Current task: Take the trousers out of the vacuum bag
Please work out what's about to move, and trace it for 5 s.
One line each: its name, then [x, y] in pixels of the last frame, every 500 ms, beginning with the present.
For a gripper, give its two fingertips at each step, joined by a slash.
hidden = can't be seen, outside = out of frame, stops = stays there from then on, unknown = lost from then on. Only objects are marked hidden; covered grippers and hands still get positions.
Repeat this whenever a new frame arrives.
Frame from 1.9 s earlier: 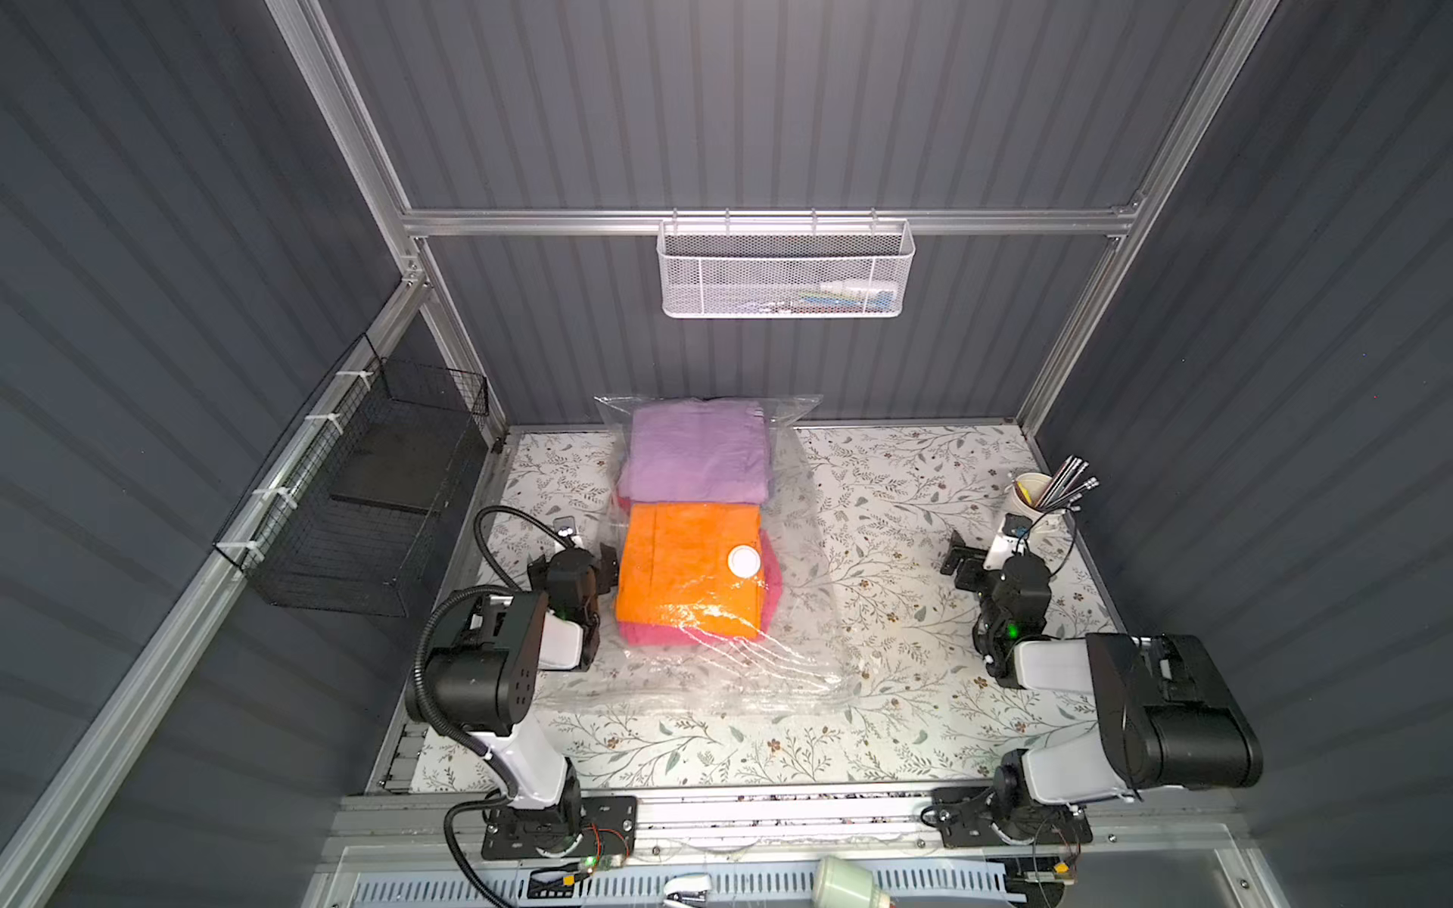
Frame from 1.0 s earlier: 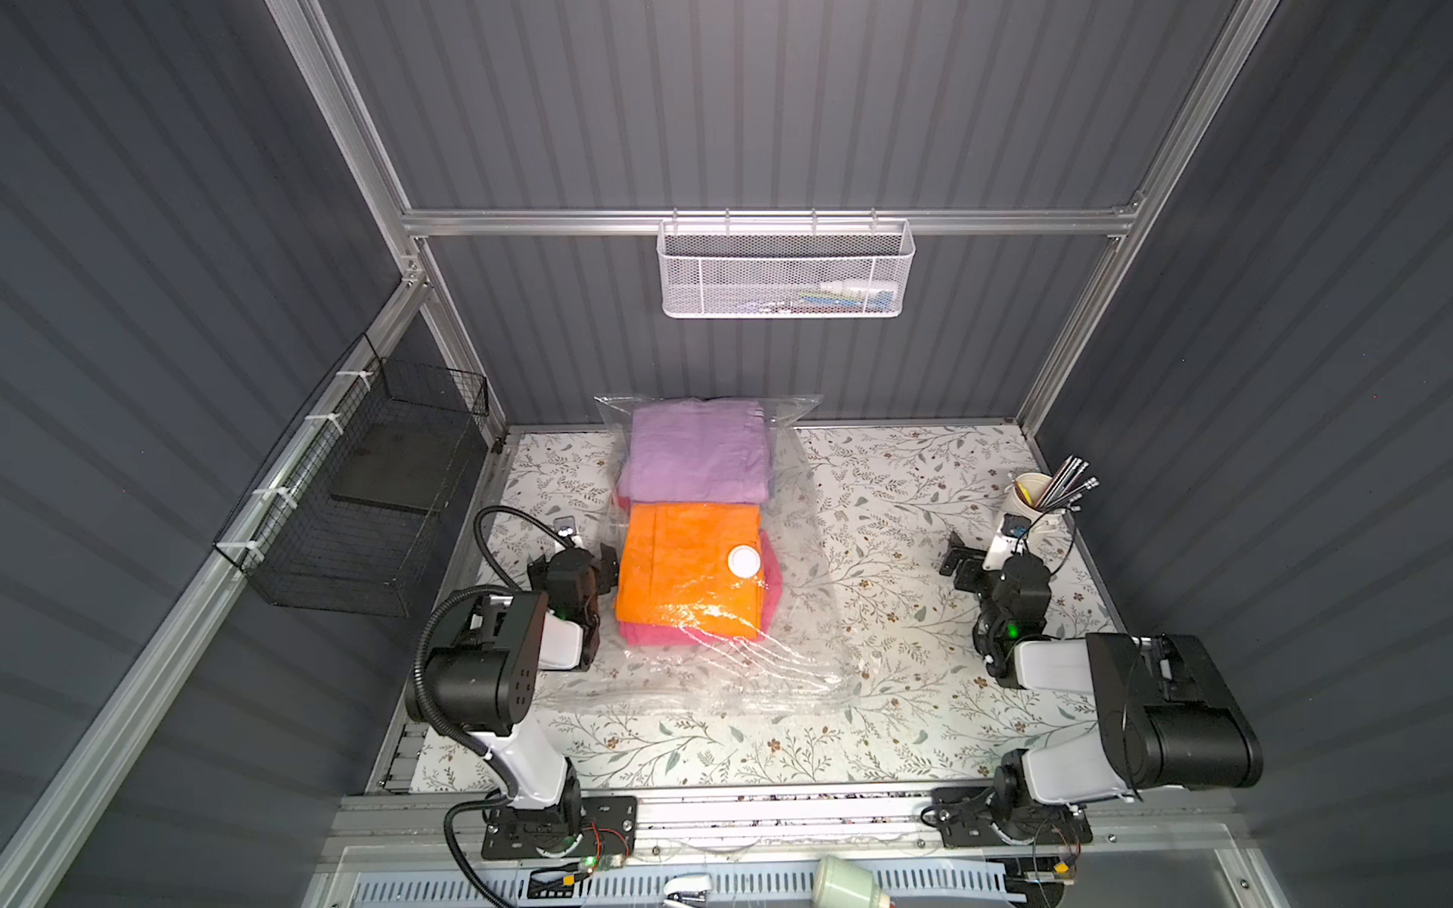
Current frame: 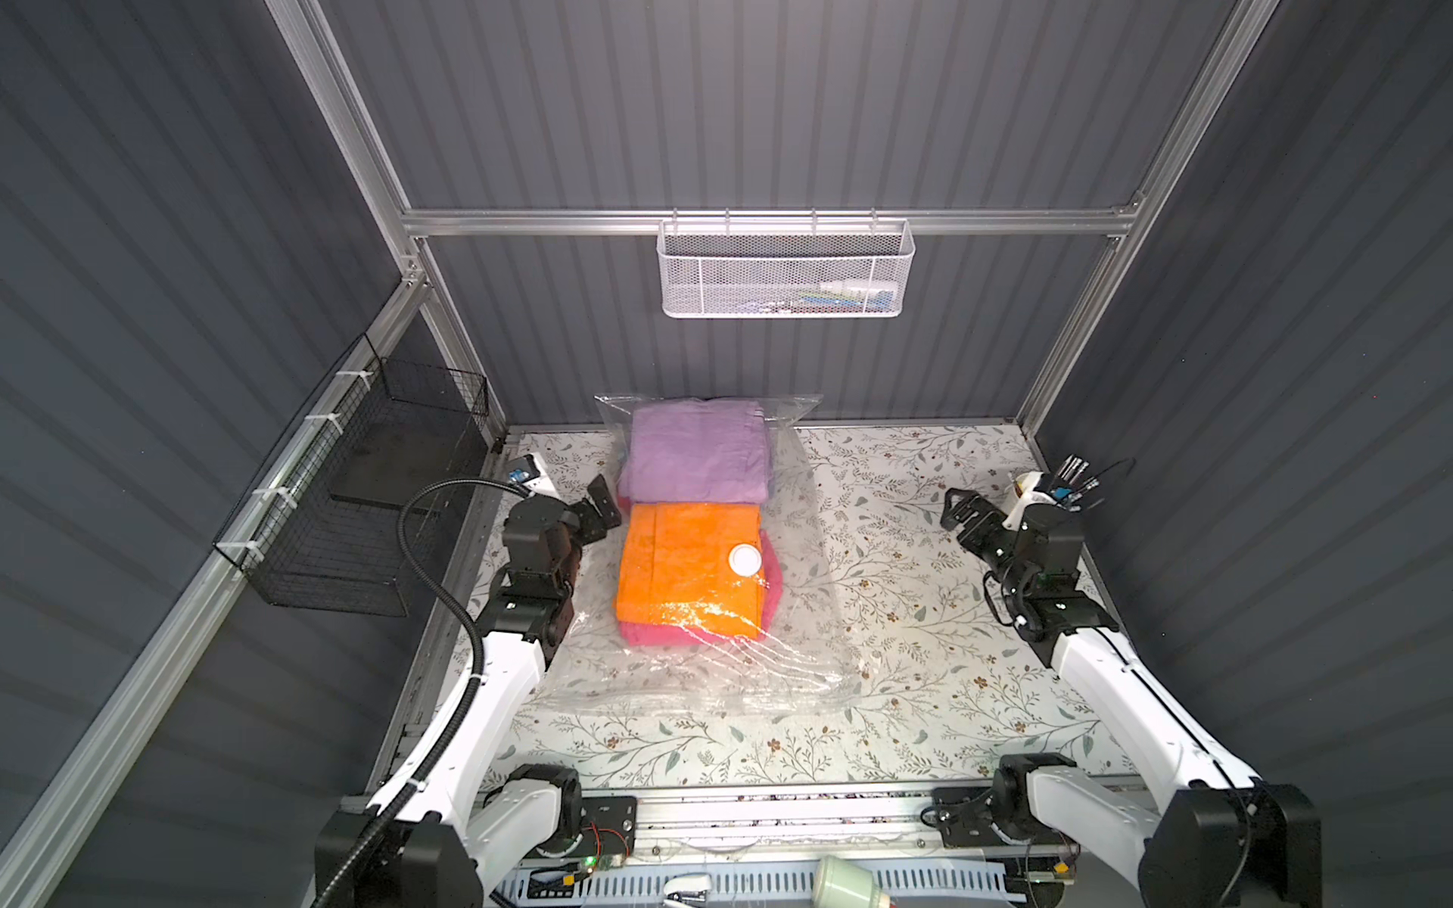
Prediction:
orange folded trousers: [690, 570] [690, 570] [690, 570] [690, 570] [690, 570] [699, 563] [718, 554] stops
clear vacuum bag: [704, 561] [704, 561] [704, 561] [704, 561] [704, 561] [711, 552] [726, 544] stops
pink folded cloth: [702, 581] [702, 581] [702, 581] [702, 581] [702, 581] [710, 577] [729, 569] stops
robot's left gripper: [549, 500]/[606, 480] [648, 608]/[711, 619] [623, 673]/[687, 688] [645, 699]/[705, 715] [669, 683]/[726, 698] [721, 651]/[776, 665] [764, 632]/[818, 651] [726, 650]/[780, 686] [689, 675]/[737, 715] [692, 665]/[734, 700] [699, 663]/[737, 691]
robot's right gripper: [948, 492]/[990, 522] [925, 507]/[963, 537] [932, 507]/[969, 538] [911, 550]/[945, 584] [904, 564]/[937, 600] [909, 557]/[943, 592] [922, 543]/[956, 580] stops

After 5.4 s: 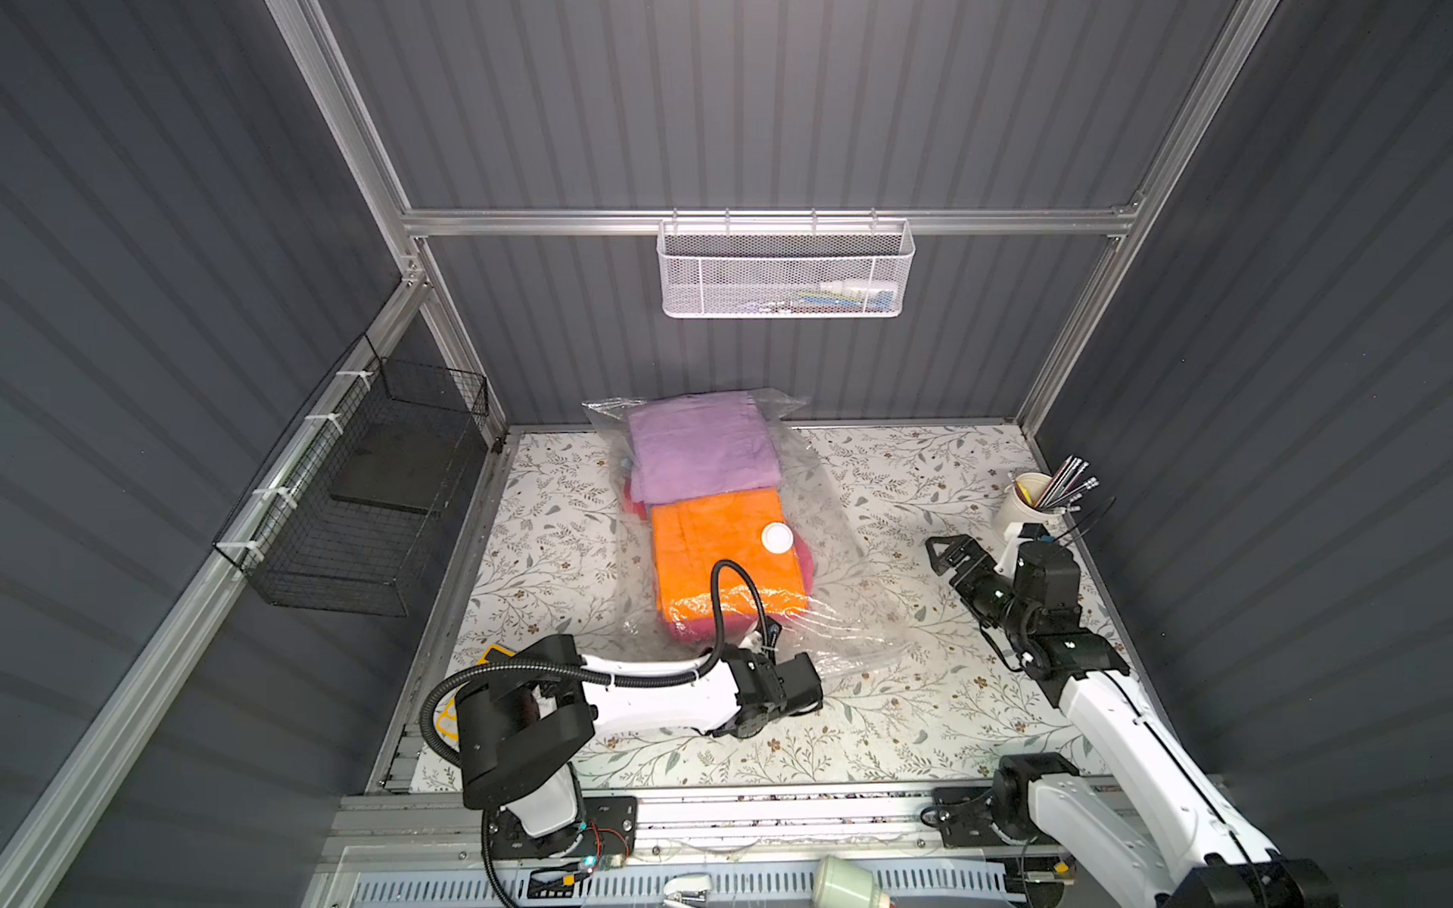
robot's left gripper: [700, 666]/[734, 689] [722, 661]/[722, 661] [712, 652]/[741, 667] [709, 653]/[742, 671] [729, 645]/[730, 646] [737, 618]/[738, 619] [738, 608]/[738, 608] [737, 609]/[739, 609] [706, 617]/[762, 640] [726, 606]/[730, 607] [733, 584]/[734, 585]
robot's right gripper: [929, 542]/[960, 580] [930, 542]/[961, 580] [931, 541]/[962, 579] [934, 541]/[964, 579] [928, 549]/[956, 586] [878, 593]/[905, 623] [825, 604]/[854, 633] [810, 569]/[832, 598] [809, 541]/[829, 568] [812, 545]/[829, 571] [784, 616]/[813, 633]

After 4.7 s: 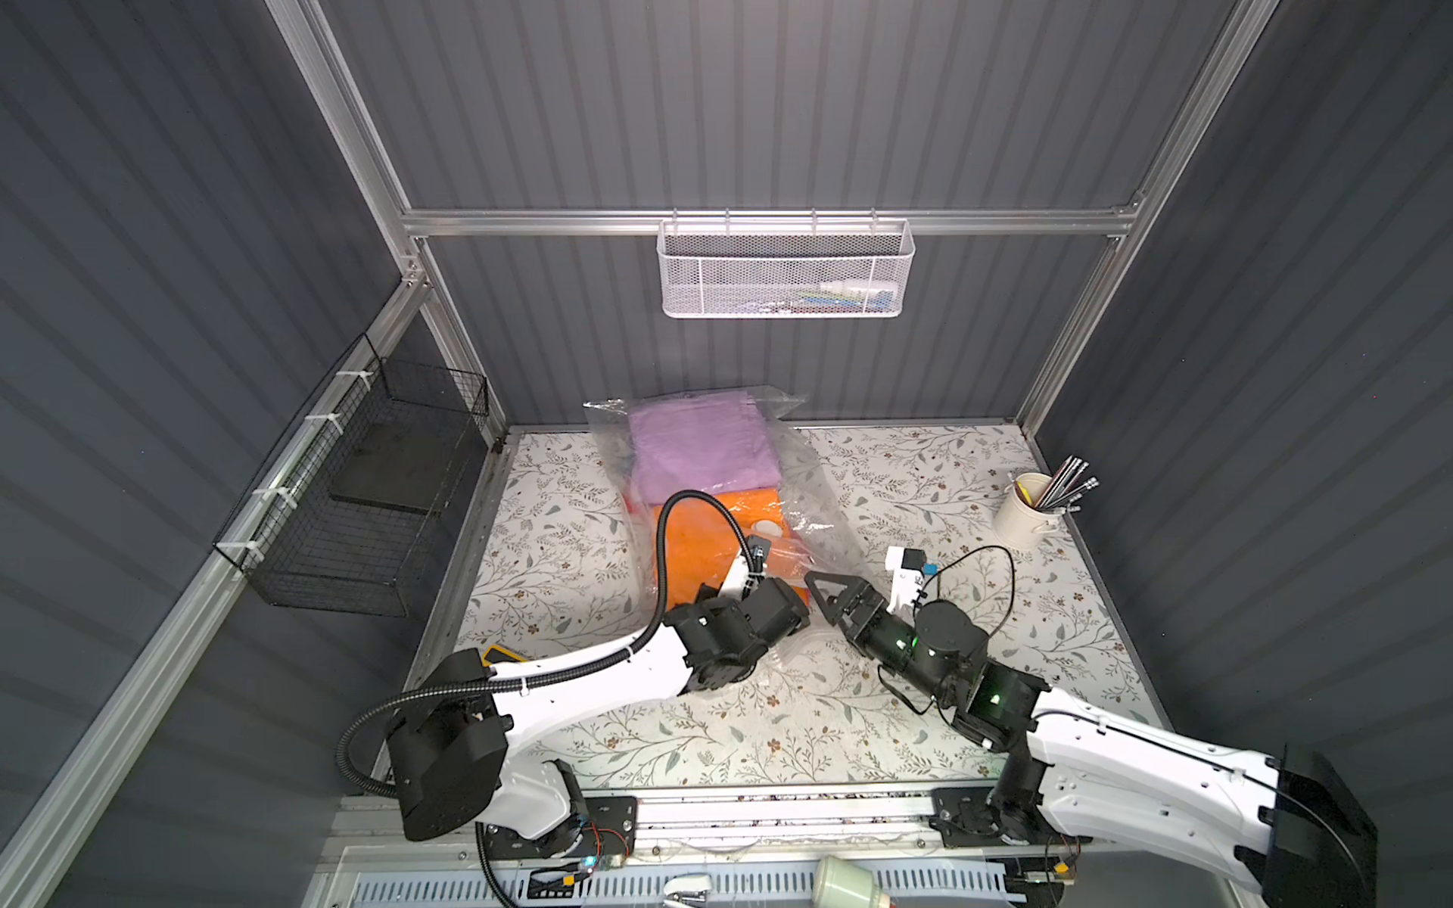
robot's left gripper: [729, 588]/[729, 588] [732, 583]/[733, 584] [717, 570]/[718, 570] [734, 571]/[735, 571] [730, 569]/[731, 569] [735, 566]/[736, 566] [734, 563]/[735, 563] [737, 559]/[738, 559] [739, 558]/[740, 559] [736, 565]/[737, 565] [722, 587]/[723, 587]
robot's right gripper: [807, 576]/[827, 600] [757, 634]/[792, 647] [741, 617]/[768, 632] [768, 618]/[796, 629] [783, 623]/[814, 633] [766, 594]/[799, 610] [776, 611]/[809, 634] [751, 584]/[783, 609] [755, 603]/[786, 628] [749, 564]/[778, 589] [752, 548]/[780, 573]

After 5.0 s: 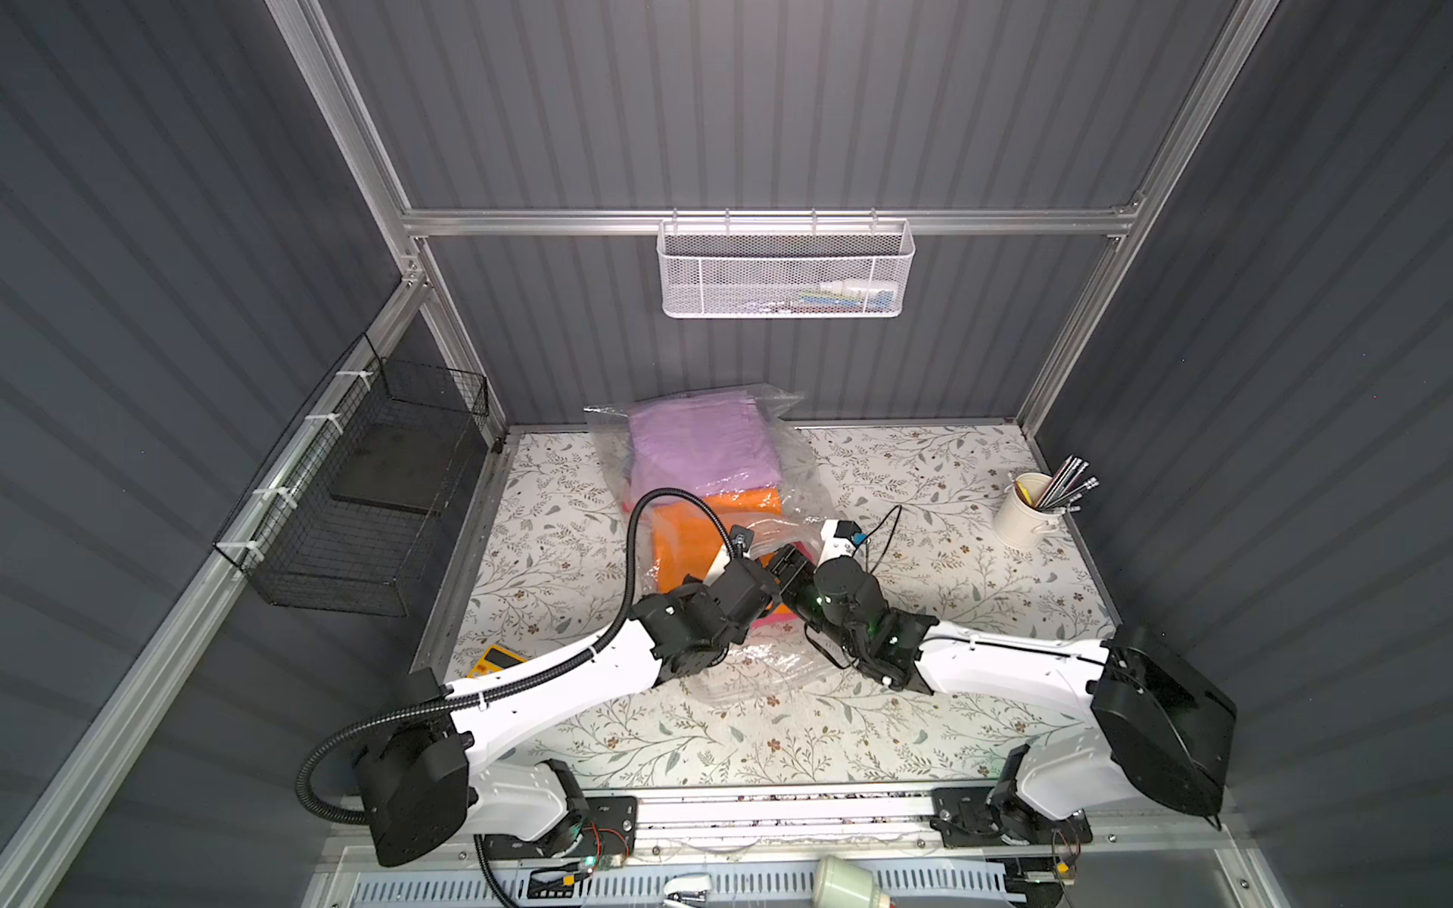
robot's left gripper: [722, 587]/[723, 587] [734, 568]/[735, 568] [740, 563]/[740, 563] stops
robot's right gripper: [752, 548]/[780, 573] [743, 593]/[773, 618] [768, 587]/[798, 614] [740, 619]/[777, 639] [737, 597]/[769, 621] [742, 578]/[769, 603] [739, 555]/[765, 579] [735, 568]/[762, 594] [735, 546]/[756, 566] [734, 559]/[759, 588] [728, 546]/[753, 572]

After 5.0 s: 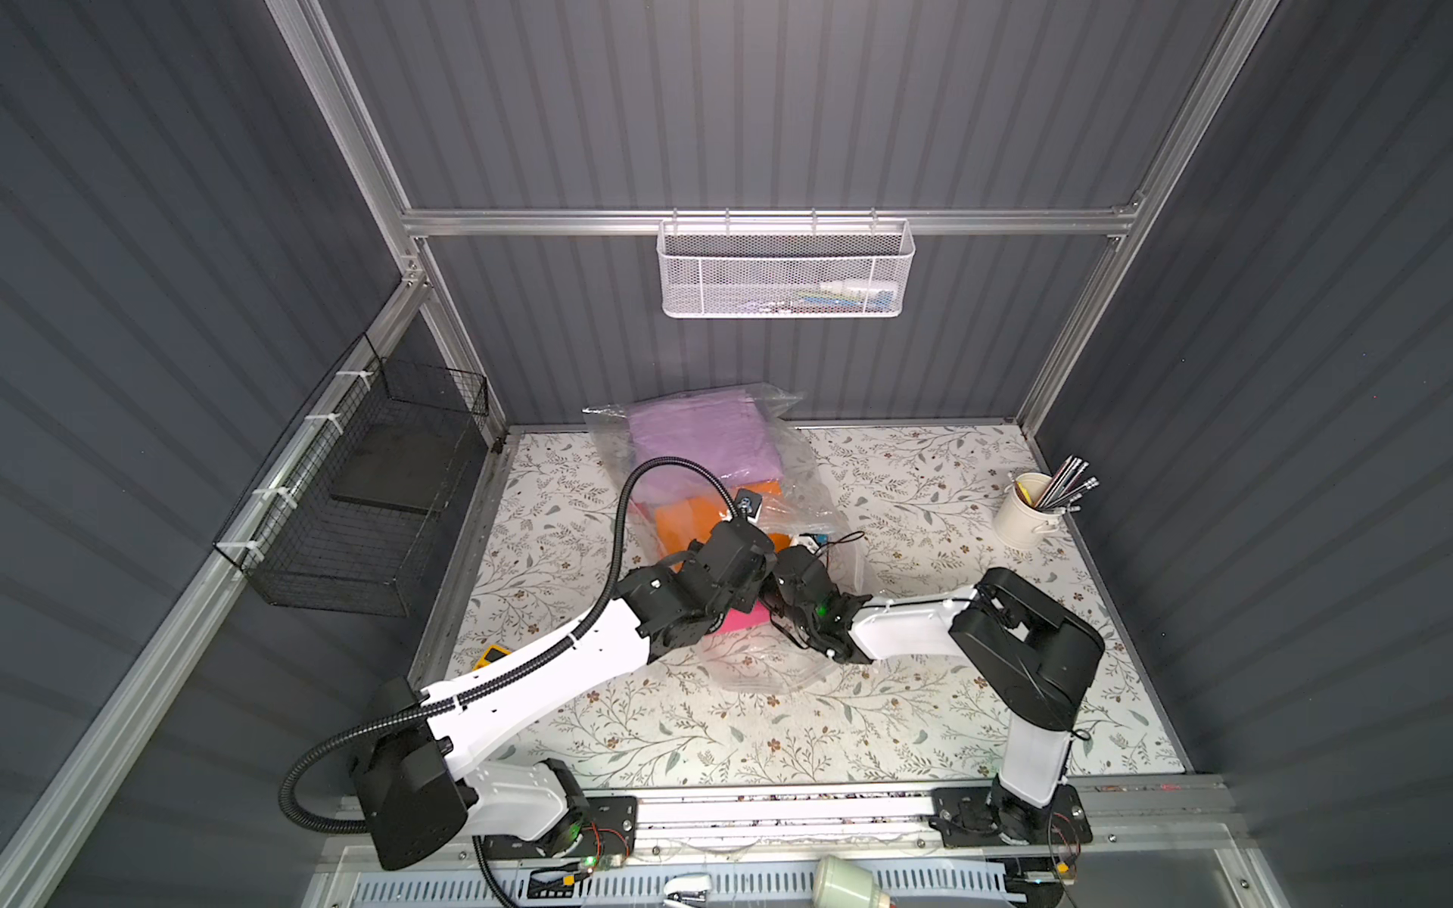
orange folded trousers: [722, 531] [722, 530] [722, 529] [720, 527] [720, 527] [727, 534] [731, 538] [731, 538] [738, 553] [755, 580] [772, 599]
robot's right gripper: [728, 546]/[753, 572] [729, 548]/[757, 575] [735, 548]/[752, 566] [733, 546]/[751, 563] [734, 542]/[752, 558] [744, 557]/[765, 581] [749, 569]/[758, 581] [746, 561]/[754, 570] [755, 561]/[763, 569] [766, 575]/[775, 583] [781, 592]/[791, 599]

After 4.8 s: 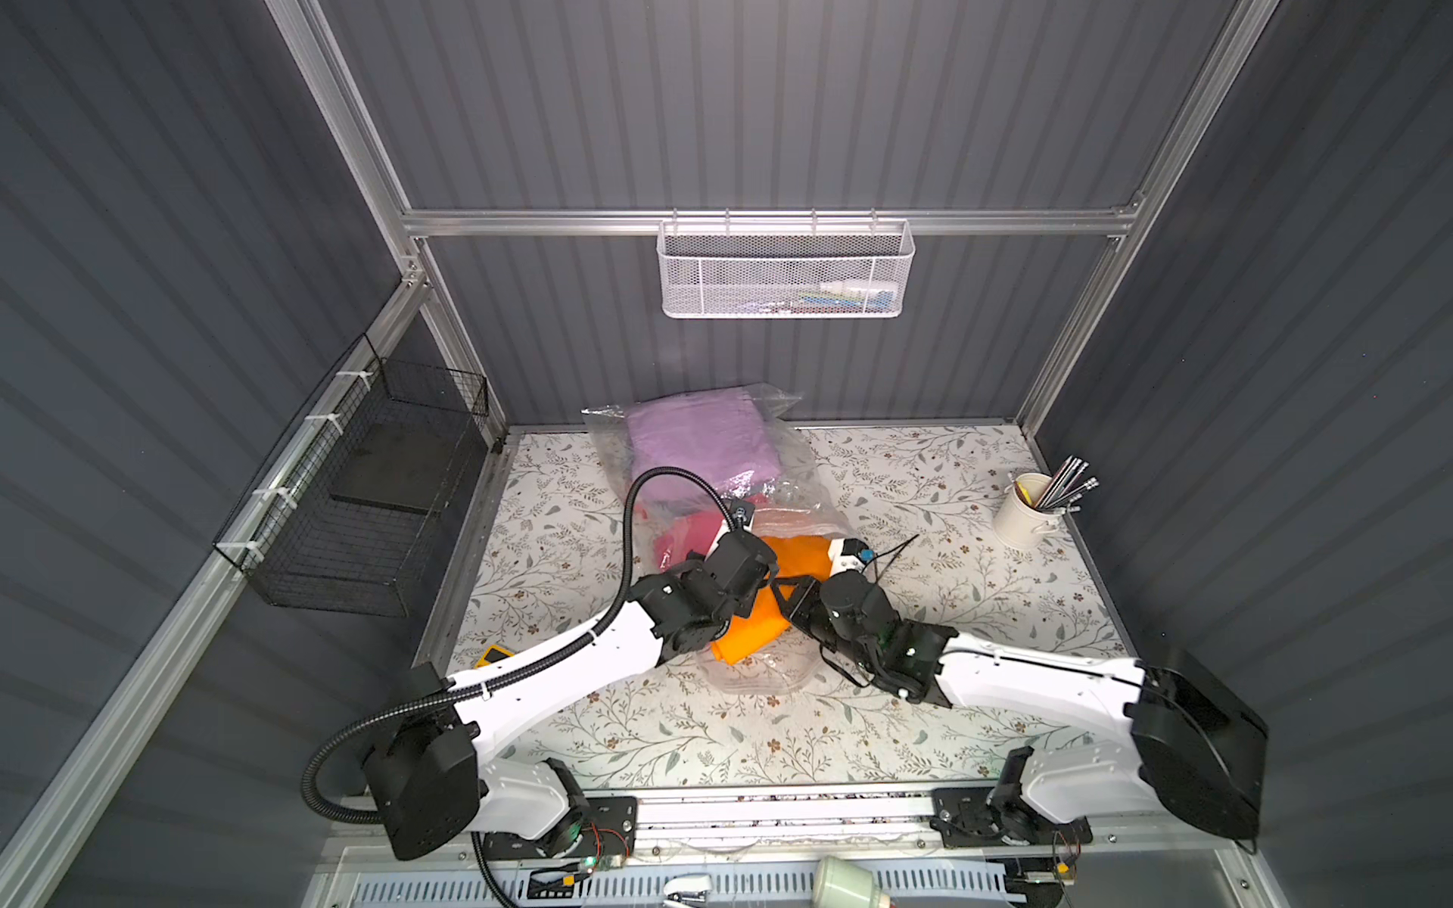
orange folded trousers: [765, 592] [783, 608] [824, 600] [887, 561] [965, 494] [944, 509] [918, 495] [899, 488] [883, 485] stops
robot's left gripper: [728, 561]/[729, 561] [731, 560]/[732, 560] [731, 559]/[732, 559] [727, 561]/[728, 562] [712, 581]/[713, 581] [695, 588]/[696, 589] [690, 592]/[691, 592] [682, 595]/[683, 595] stops
robot's right gripper: [773, 582]/[782, 590] [792, 599]/[803, 604] [820, 589]/[833, 593] [898, 543]/[910, 546] [963, 483]/[977, 491] [948, 490]/[959, 500] [925, 473]/[934, 483] [900, 416]/[909, 425] [886, 472]/[894, 481] [883, 496]/[890, 505] [882, 502]/[911, 537]

